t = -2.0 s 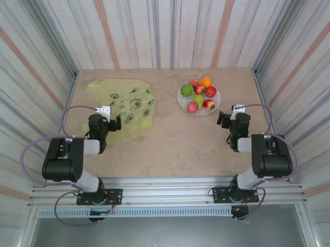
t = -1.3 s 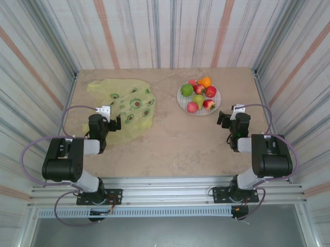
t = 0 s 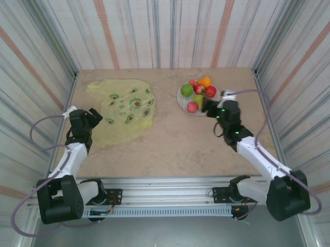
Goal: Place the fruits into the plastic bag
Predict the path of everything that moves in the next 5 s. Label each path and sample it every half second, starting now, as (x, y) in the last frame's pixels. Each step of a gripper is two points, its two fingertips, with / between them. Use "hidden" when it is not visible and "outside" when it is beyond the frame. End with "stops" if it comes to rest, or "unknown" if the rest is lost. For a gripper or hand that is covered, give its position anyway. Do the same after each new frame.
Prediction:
yellow-green plastic bag with avocado print: (122, 110) (122, 110) (122, 110) (123, 107) (127, 109) (130, 111) (134, 114) (139, 114) (142, 115) stops
robot's left gripper: (82, 123)/(95, 111) (80, 132)/(92, 118) (78, 136)/(89, 123) (108, 132)/(113, 127) (152, 135)/(162, 133) (140, 127)/(156, 130) (112, 123)/(130, 119) (129, 118)/(145, 126) (139, 121)/(149, 132) (144, 122)/(147, 126) (142, 117)/(142, 117)
robot's right gripper: (204, 98)/(220, 101) (158, 120)/(172, 118) (146, 124)/(154, 124) (155, 112)/(155, 112) (163, 95)/(167, 95) (172, 102)/(182, 101) (157, 139)/(170, 134) (178, 127)/(180, 127) (181, 122)/(182, 122) (181, 122)/(181, 122) (181, 114)/(192, 113)

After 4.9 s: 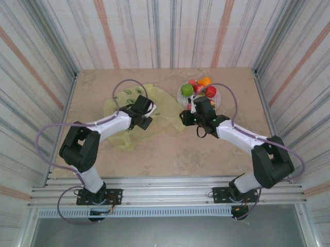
yellow-green plastic bag with avocado print: (143, 115) (140, 119) (148, 118) (149, 116) (150, 116) (150, 115) (146, 114) (141, 112) stops
robot's left gripper: (144, 119)/(144, 119) (140, 111)/(140, 111) (144, 105)/(144, 105) (143, 103)/(143, 103) (134, 109)/(134, 109) (121, 105)/(121, 105) (134, 107)/(134, 107) (131, 100)/(131, 100) (133, 100)/(133, 100) stops
robot's right gripper: (180, 116)/(188, 115) (182, 138)/(195, 137) (165, 139)/(178, 138) (170, 125)/(177, 126) (178, 120)/(178, 120) (185, 122)/(185, 122) (171, 120)/(173, 120) (170, 117)/(184, 115) (188, 109)/(202, 113) (186, 107)/(199, 113) (186, 106)/(197, 112)

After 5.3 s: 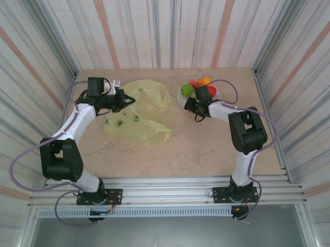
yellow-green plastic bag with avocado print: (140, 112) (140, 112) (143, 114) (146, 116) stops
pink peach: (191, 108) (192, 108) (185, 113) (171, 120) (161, 117) (151, 113) (143, 115) (137, 116) (135, 116) stops
robot's left gripper: (134, 101)/(134, 101) (135, 101)/(135, 101) (137, 101)/(137, 101) (141, 103)/(141, 103) (145, 103)/(145, 103) (148, 104)/(148, 104) (149, 106)/(149, 106) (146, 106)/(146, 106) stops
robot's right gripper: (186, 105)/(197, 110) (189, 106)/(197, 110) (176, 112)/(183, 114) (167, 119)/(173, 120) (156, 120)/(162, 120) (147, 112)/(153, 114) (140, 114)/(148, 117) (144, 116)/(152, 119) (157, 116)/(166, 116) (182, 108)/(195, 107) (194, 99)/(208, 97)

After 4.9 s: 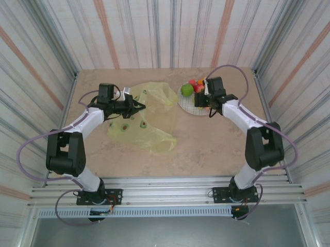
green pear: (199, 101) (199, 101) (198, 101) (197, 102) (192, 106) (169, 123) (155, 120) (144, 117) (140, 118) stops
robot's right gripper: (195, 99)/(210, 98) (192, 100)/(207, 97) (192, 102)/(205, 98) (192, 102)/(202, 99) (186, 105)/(196, 103) (163, 124)/(172, 120) (146, 121)/(154, 117) (137, 117)/(147, 117) (135, 118)/(145, 118) (145, 118)/(157, 115) (158, 121)/(171, 112)

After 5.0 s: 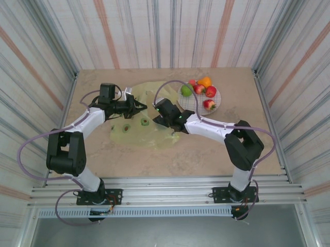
red-yellow pomegranate: (209, 104) (209, 104) (209, 104) hidden (209, 104) (208, 104) (200, 106) (187, 108) (164, 119) (153, 122) (152, 119)
robot's right gripper: (158, 121)/(171, 111) (162, 111)/(176, 103) (163, 112)/(175, 107) (196, 101)/(212, 99) (204, 104)/(220, 101) (203, 107)/(216, 103) (202, 107)/(211, 104) (182, 112)/(191, 109) (161, 125)/(168, 121) (148, 128)/(155, 124) (146, 119)/(154, 117)

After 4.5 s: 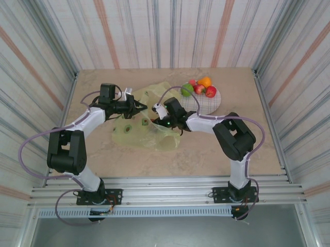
red-yellow pomegranate: (153, 122) (152, 119) (150, 117) stops
robot's right gripper: (148, 128)/(155, 124) (146, 119)/(154, 117) (141, 115)/(151, 114) (143, 116)/(154, 115) (150, 119)/(163, 116) (159, 120)/(169, 116) (178, 107)/(189, 105) (212, 92)/(225, 96) (208, 89)/(219, 93) (207, 90)/(217, 94) (208, 91)/(216, 94)

